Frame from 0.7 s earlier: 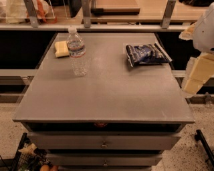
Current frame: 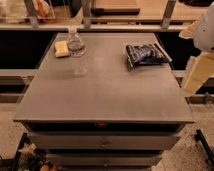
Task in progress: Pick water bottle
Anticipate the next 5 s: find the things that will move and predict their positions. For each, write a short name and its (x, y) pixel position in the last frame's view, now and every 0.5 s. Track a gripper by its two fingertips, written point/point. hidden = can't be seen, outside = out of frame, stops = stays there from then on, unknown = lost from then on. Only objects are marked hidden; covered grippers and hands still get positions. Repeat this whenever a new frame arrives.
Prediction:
robot gripper: (185, 94)/(180, 35) (174, 88)/(173, 34) (163, 83)/(165, 33) (146, 75)/(154, 31) (127, 68)/(138, 30) (115, 66)/(126, 31) (108, 69)/(119, 35) (98, 71)/(109, 39) (83, 72)/(97, 40) (70, 71)/(88, 39) (63, 67)/(80, 38)

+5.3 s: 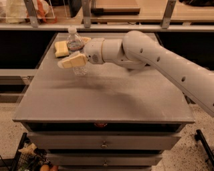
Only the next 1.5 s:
clear plastic water bottle: (77, 53) (75, 53) (75, 49) (74, 43)
robot gripper: (60, 64)/(76, 38) (61, 59)/(70, 42) (61, 54)/(68, 40) (62, 49)/(68, 34)

